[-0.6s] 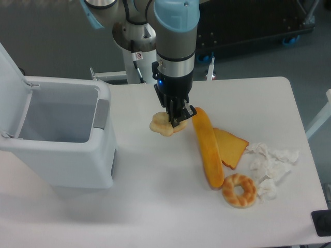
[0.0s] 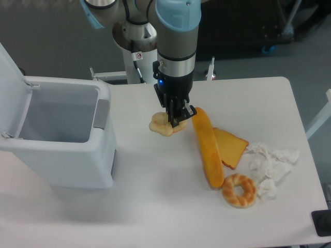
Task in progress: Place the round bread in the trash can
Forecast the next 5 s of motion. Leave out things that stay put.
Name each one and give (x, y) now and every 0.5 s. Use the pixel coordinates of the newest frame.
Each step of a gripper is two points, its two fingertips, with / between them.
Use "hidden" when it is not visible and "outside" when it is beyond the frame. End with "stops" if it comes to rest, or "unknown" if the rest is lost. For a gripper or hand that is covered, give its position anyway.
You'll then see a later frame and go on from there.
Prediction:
pale round knotted bread roll: (167, 124) (168, 123) (169, 122) (167, 122) (158, 123) (142, 118) (119, 107) (87, 104) (67, 103) (59, 103) (57, 105)
gripper: (174, 125)/(173, 124) (175, 124)/(174, 124) (176, 123)/(175, 122) (176, 122)/(175, 121) (168, 123)/(167, 123) (153, 120)/(152, 120) (132, 104)/(131, 104) (96, 105)/(95, 104) (75, 104)/(72, 102) (70, 106)/(65, 102) (75, 110)/(57, 96)

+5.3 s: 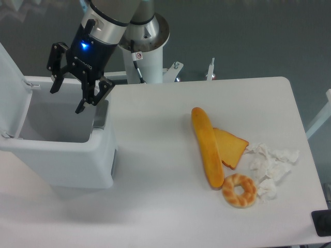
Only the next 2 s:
gripper: (78, 112)/(55, 93) (82, 113)/(56, 92) (113, 117)/(83, 96) (144, 118)/(113, 99) (166, 120)/(141, 102)

